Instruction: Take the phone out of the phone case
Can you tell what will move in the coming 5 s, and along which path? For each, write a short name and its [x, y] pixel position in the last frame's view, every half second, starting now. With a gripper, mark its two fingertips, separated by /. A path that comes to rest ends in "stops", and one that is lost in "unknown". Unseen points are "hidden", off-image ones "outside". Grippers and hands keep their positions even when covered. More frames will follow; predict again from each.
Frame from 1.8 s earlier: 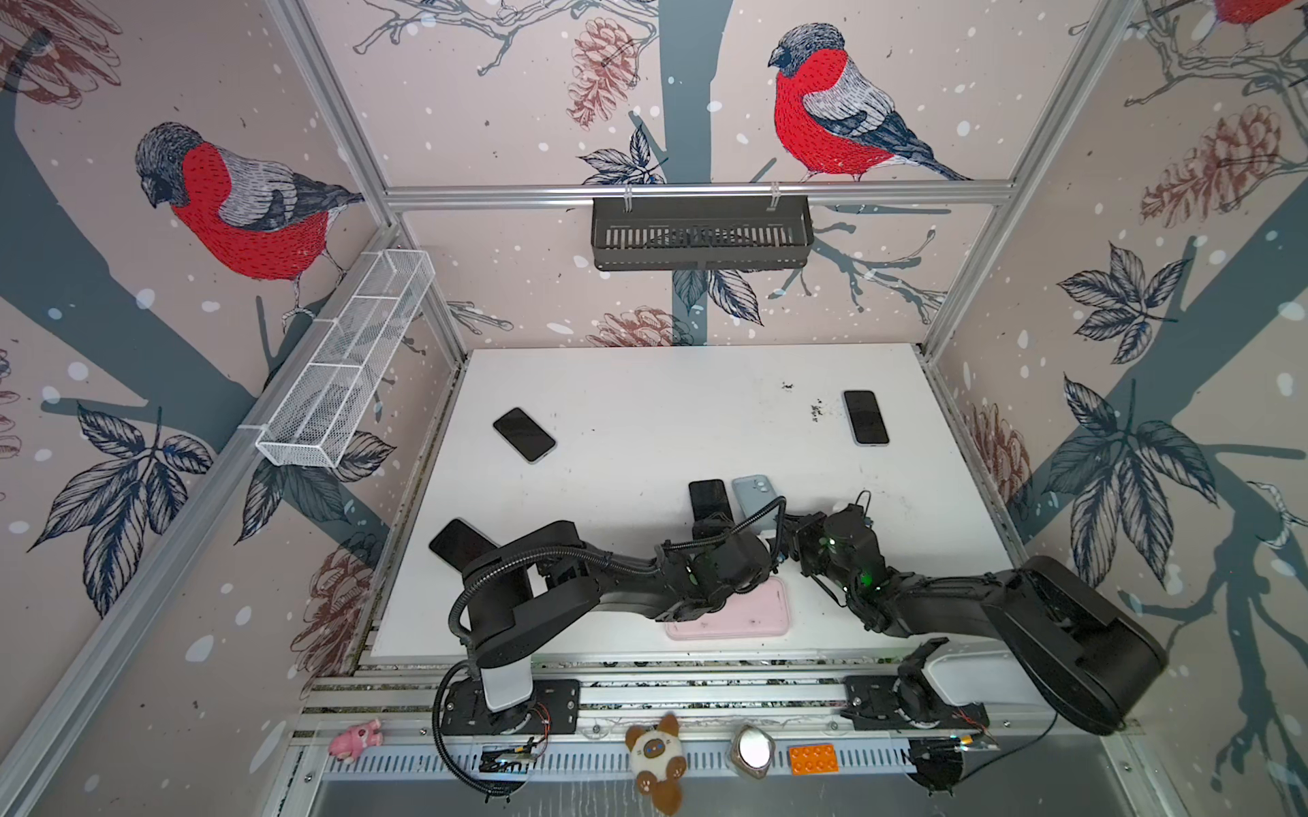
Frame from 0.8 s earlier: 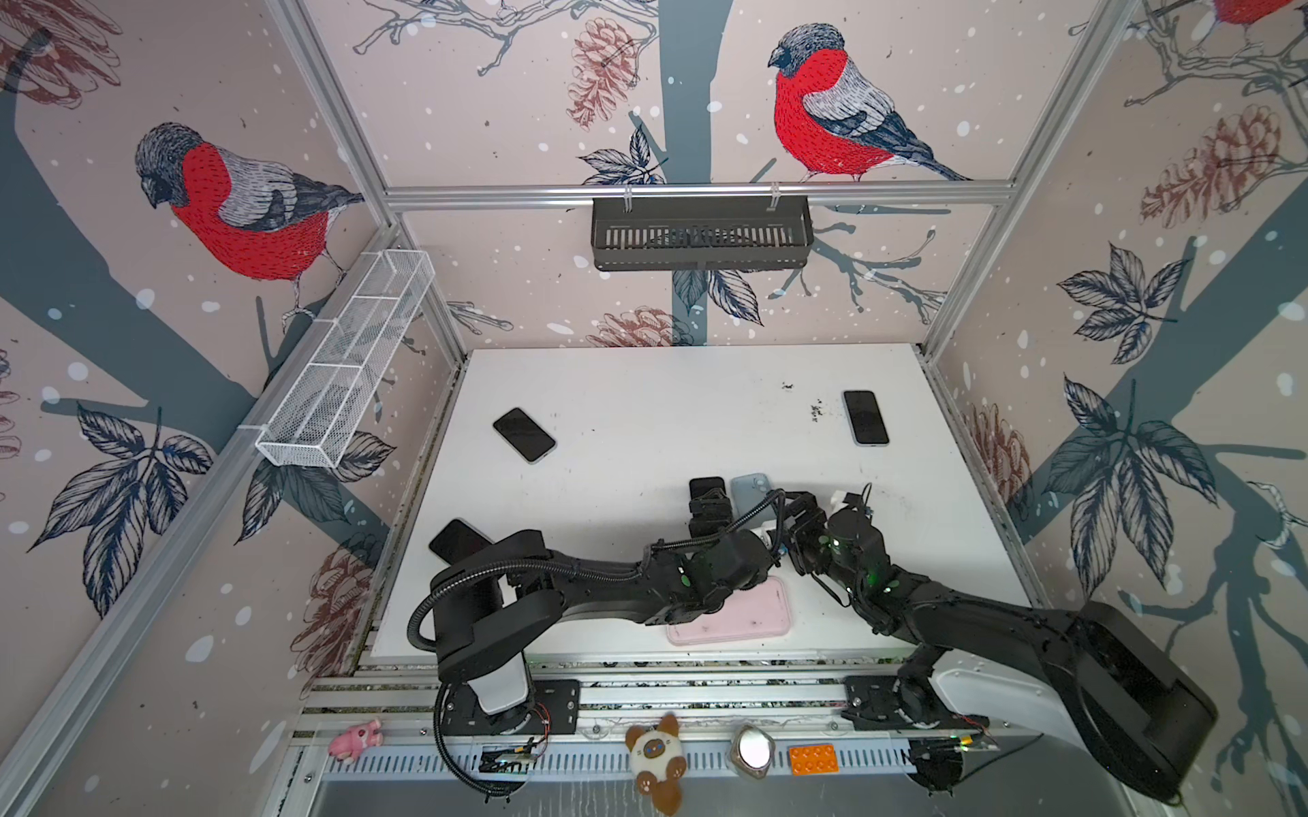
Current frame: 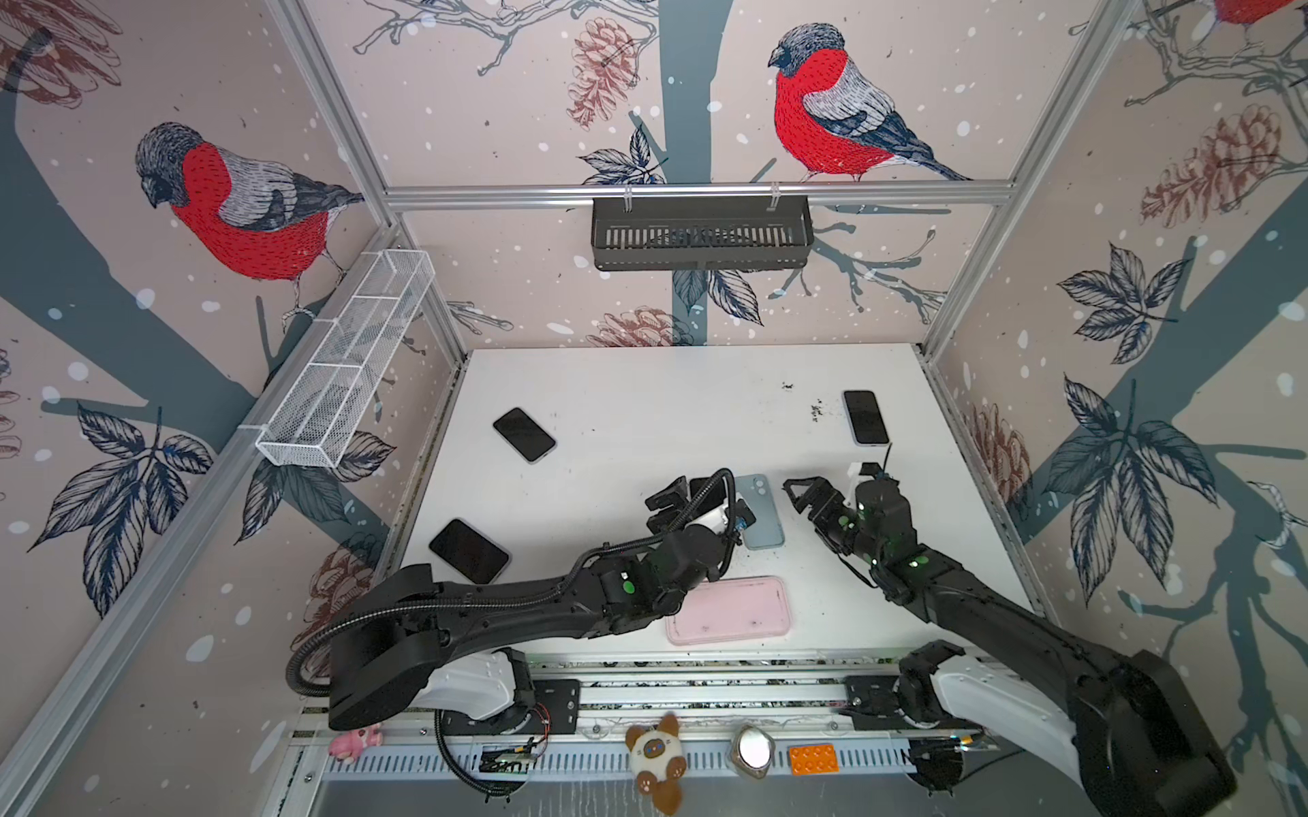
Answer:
robot's left gripper: [683, 478]/[715, 521] [652, 473]/[707, 498] [639, 483]/[697, 501] [642, 494]/[699, 513] [647, 502]/[702, 523] [648, 508]/[701, 533] stops
robot's right gripper: [788, 482]/[808, 509] [790, 509]/[798, 514] [765, 512]/[771, 515] [778, 471]/[815, 486] [849, 443]/[894, 462] [859, 432]/[902, 449] [859, 418]/[901, 430] [852, 410]/[893, 420] [840, 412]/[881, 421] [837, 415]/[877, 423] [829, 418]/[868, 424]

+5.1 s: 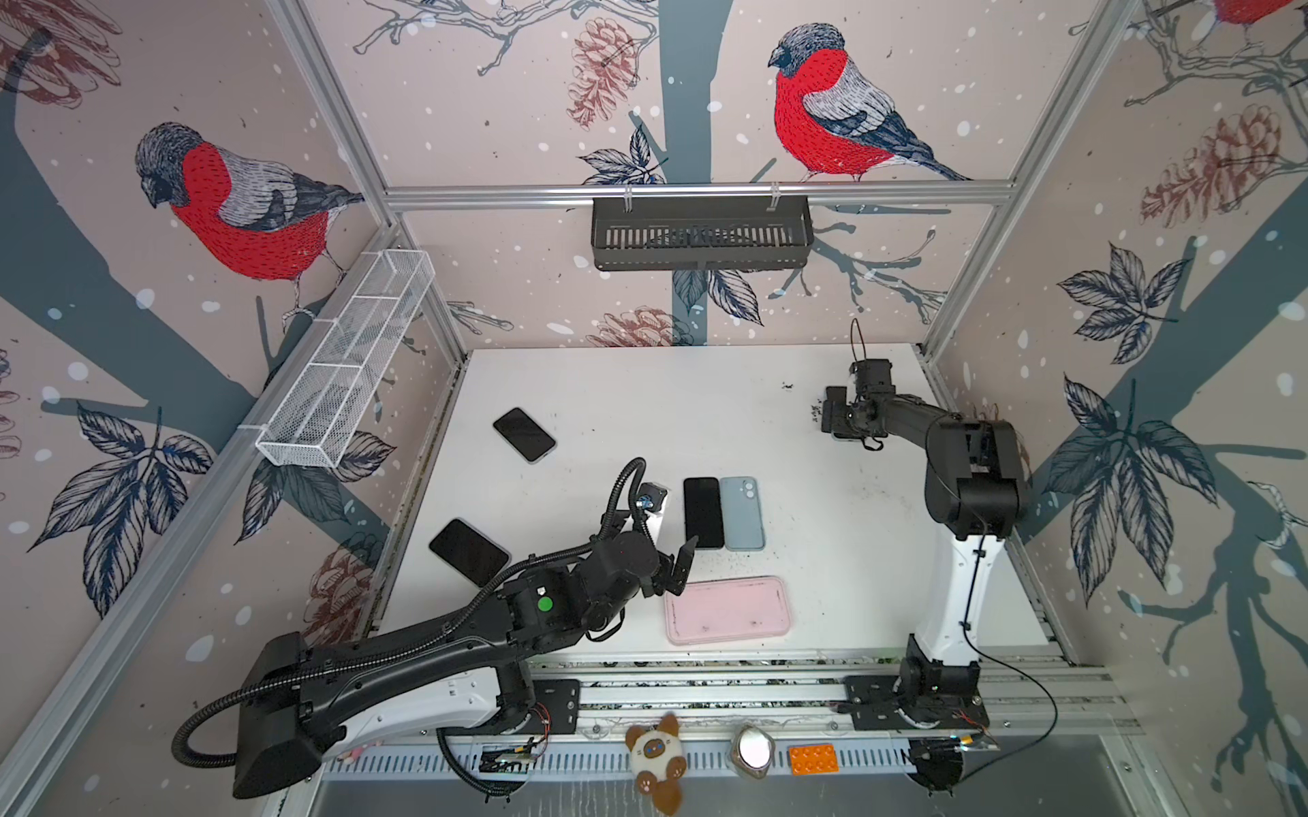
black phone: [838, 411] [839, 411] [840, 419] [822, 429] [791, 439] [756, 449] [738, 464] [729, 478] [727, 484] [720, 479] [702, 455]
light blue phone case: [838, 411] [839, 411] [840, 419] [822, 429] [791, 439] [756, 449] [738, 464] [729, 478] [727, 484] [720, 479] [702, 455]
robot's left gripper: [642, 512]/[695, 539] [643, 513]/[695, 540] [652, 514]/[704, 538] [671, 510]/[723, 531] [687, 496]/[737, 506] [694, 491]/[730, 486] [704, 485]/[726, 472] [712, 481]/[725, 471] [715, 476]/[718, 474] [711, 467]/[714, 465] [680, 434]/[684, 433]
robot's right gripper: [828, 418]/[864, 422] [832, 417]/[862, 422] [832, 423]/[861, 430] [817, 433]/[847, 439] [781, 445]/[810, 447] [750, 462]/[777, 457] [734, 481]/[759, 471] [728, 497]/[752, 485] [723, 505]/[747, 492] [727, 505]/[757, 485] [773, 501]/[797, 481]

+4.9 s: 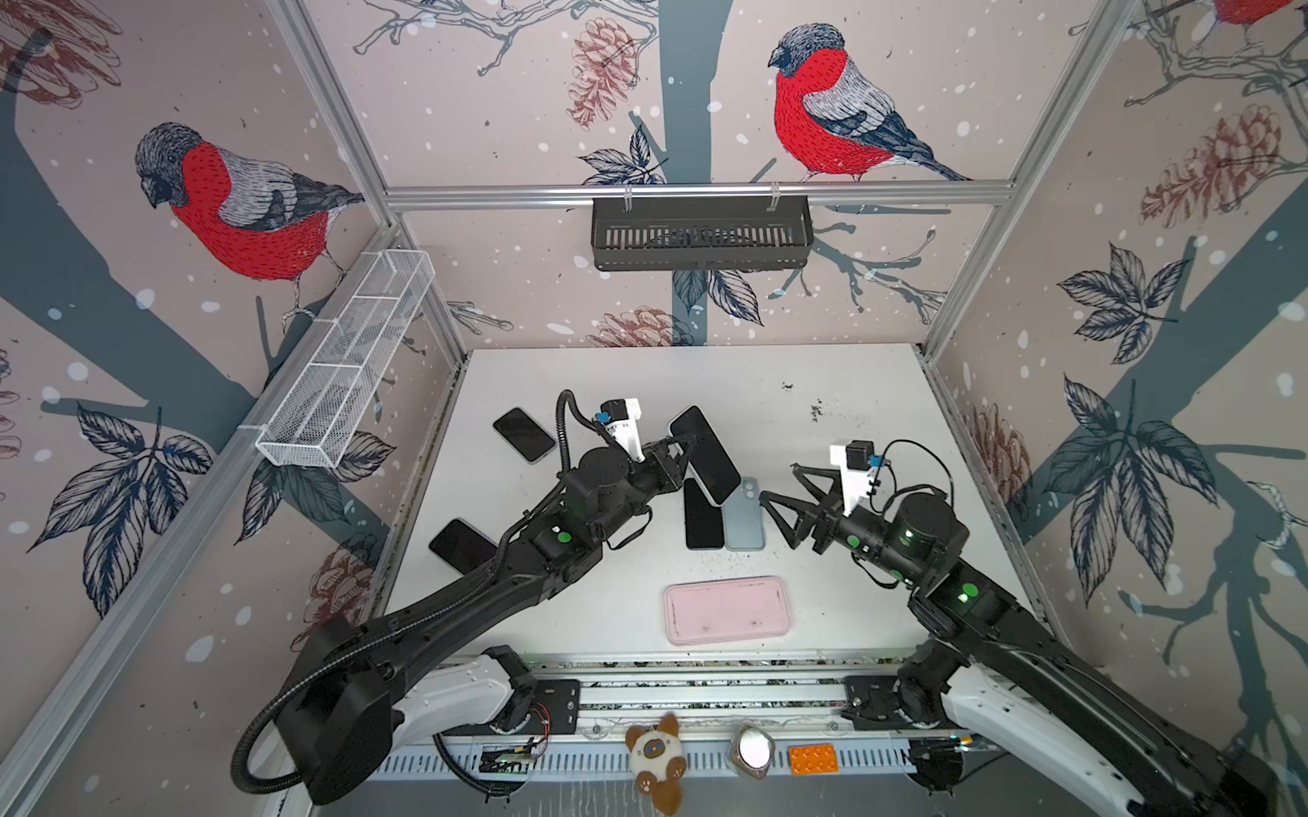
black phone: [705, 453] [693, 460] [707, 458] [711, 466] [711, 467] [711, 468] [713, 466] [714, 466] [721, 461] [735, 464] [735, 465]
light blue phone case: [705, 453] [693, 460] [707, 458] [711, 466] [711, 467] [711, 468] [713, 466] [714, 466] [721, 461] [735, 464] [735, 465]
robot's right gripper: [765, 497]/[794, 474] [772, 520]/[781, 507] [759, 534]/[757, 521] [751, 529]/[746, 519] [742, 520]/[739, 513] [737, 520]/[733, 515] [735, 520]/[732, 517] [735, 519]/[734, 518] [739, 519]/[739, 517] [750, 502]/[751, 499] [789, 500]/[803, 487]

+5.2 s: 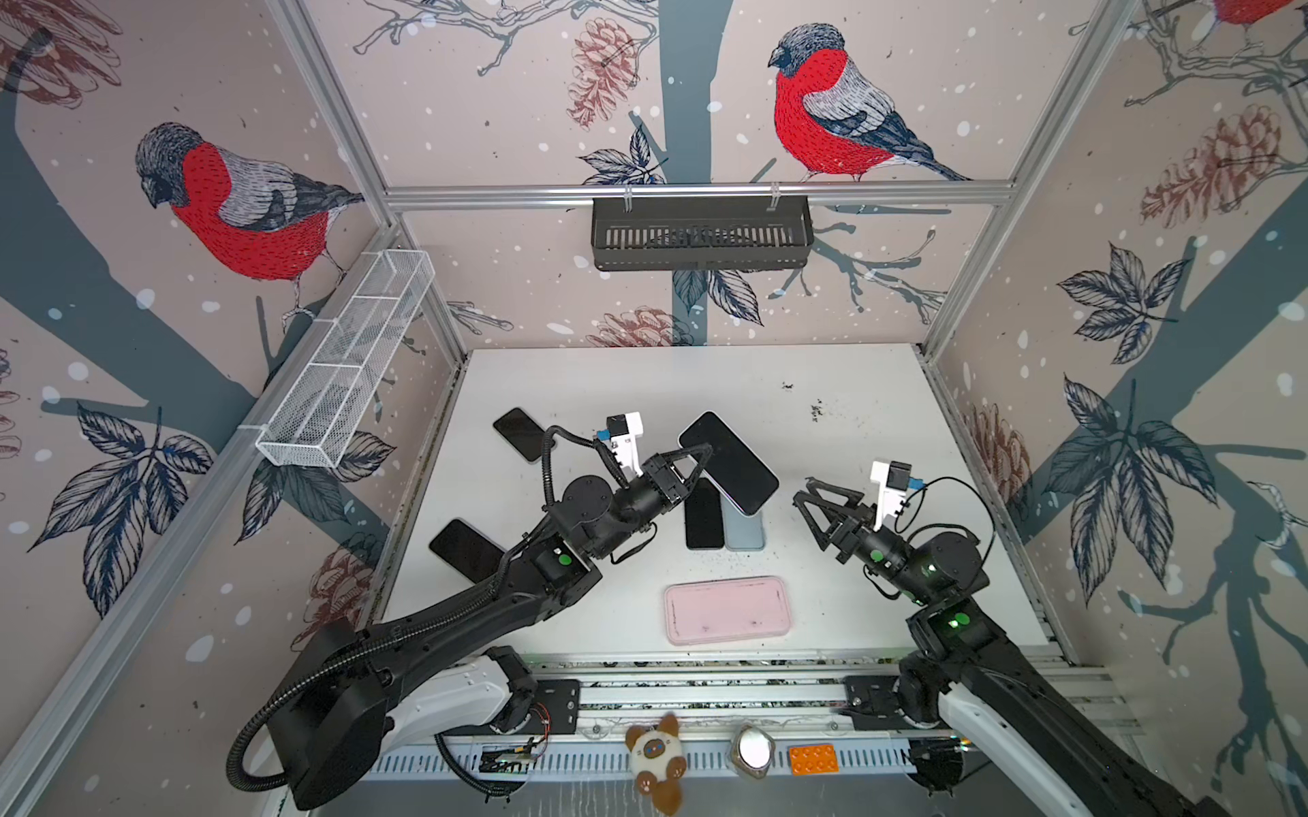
robot's right gripper: [799, 498]/[809, 487] [793, 502]/[792, 495] [780, 505]/[778, 500] [779, 500]/[778, 498] [780, 495]/[780, 494] [782, 494]/[781, 493] [784, 487]/[782, 488] [798, 490]/[794, 486] [805, 502]/[801, 494] [793, 509]/[788, 501] [790, 506]/[786, 498]

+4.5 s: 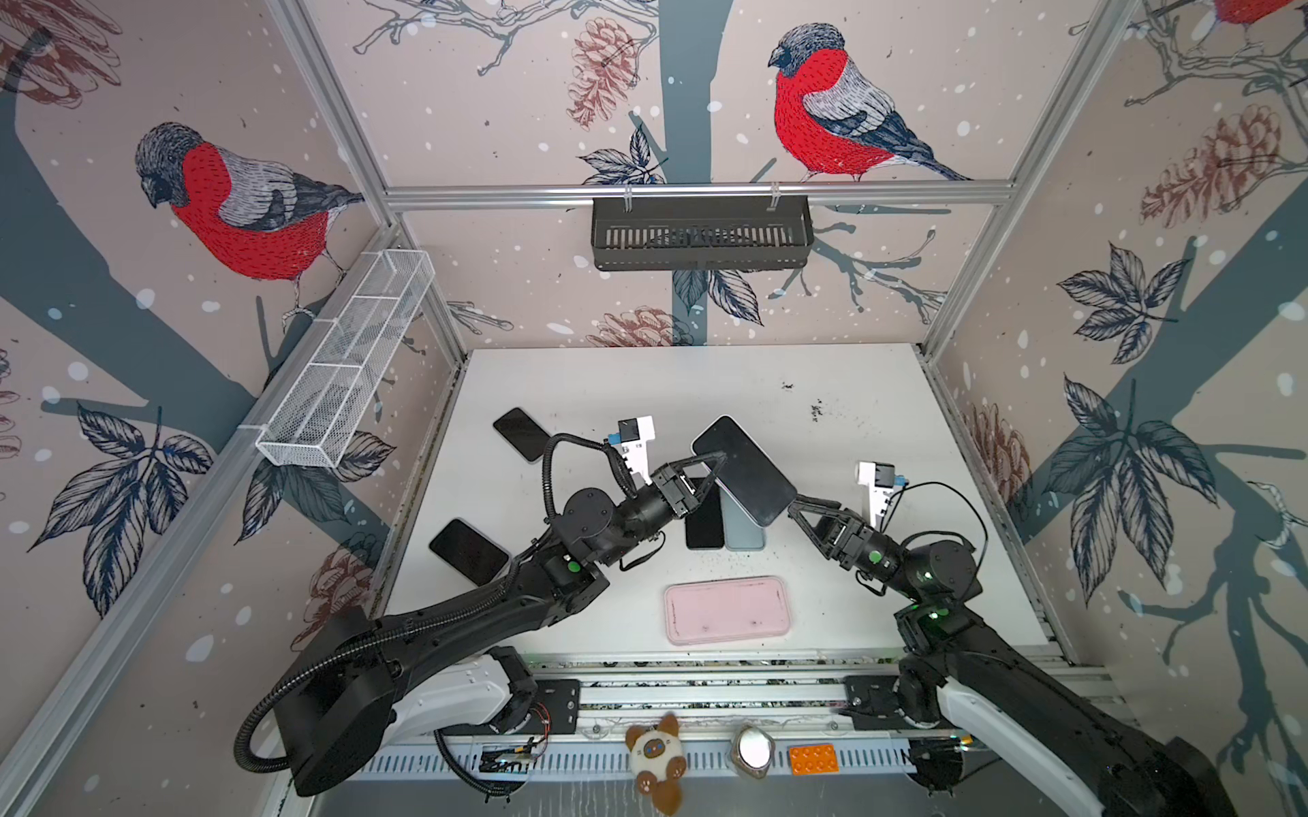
black phone: [744, 472] [745, 471] [746, 470] [752, 479] [752, 487] [754, 493] [759, 496] [762, 494] [764, 492] [771, 498] [773, 500]
light blue phone case: [744, 472] [745, 471] [746, 470] [752, 479] [752, 487] [754, 493] [759, 496] [762, 494] [764, 492] [771, 498] [773, 500]
robot's left gripper: [724, 456]/[725, 455] [724, 454]/[725, 453] [727, 455]/[729, 454] [735, 463]/[737, 462] [721, 466]/[733, 459] [698, 467]/[728, 454] [745, 486]/[796, 505] [767, 507]/[809, 536] [764, 511]/[799, 536] [756, 506]/[784, 523] [766, 509]/[782, 520]

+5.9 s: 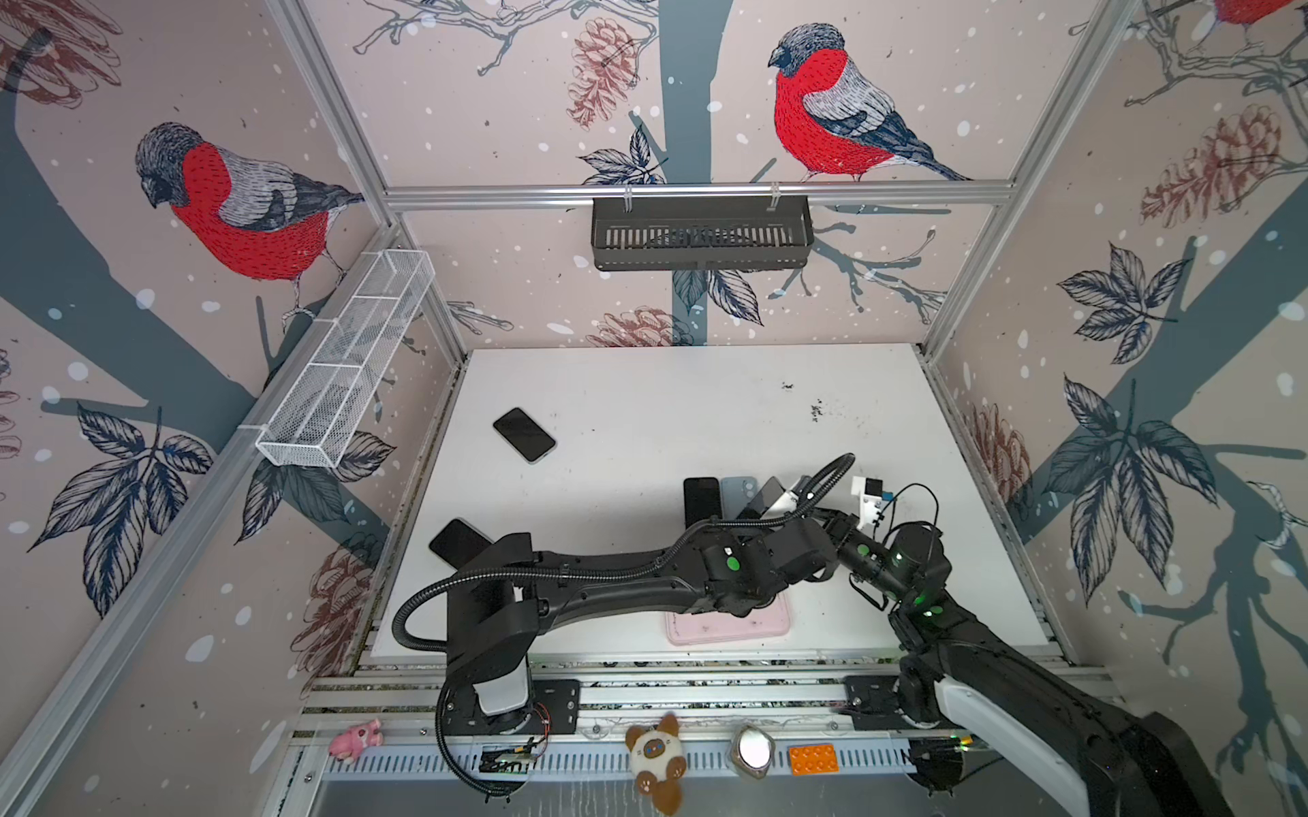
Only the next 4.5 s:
black phone: [775, 504] [769, 501] [750, 497] [749, 496] [784, 505] [802, 518] [797, 520] [788, 515] stops
light blue phone case: [775, 504] [771, 501] [775, 494] [790, 494] [825, 498] [839, 505] stops
robot's left gripper: [771, 511]/[776, 514] [771, 501]/[775, 504] [749, 499]/[753, 502] [737, 505]/[740, 508] [791, 517]/[793, 521] [808, 530]/[810, 534] [805, 534]/[806, 537] [799, 525]/[801, 533] [797, 516]/[802, 547] [798, 505]/[811, 546]
robot's right gripper: [792, 507]/[792, 508] [794, 512]/[794, 513] [804, 513]/[804, 514] [819, 515]/[820, 517] [857, 516]/[858, 518] [867, 521]/[867, 523] stops

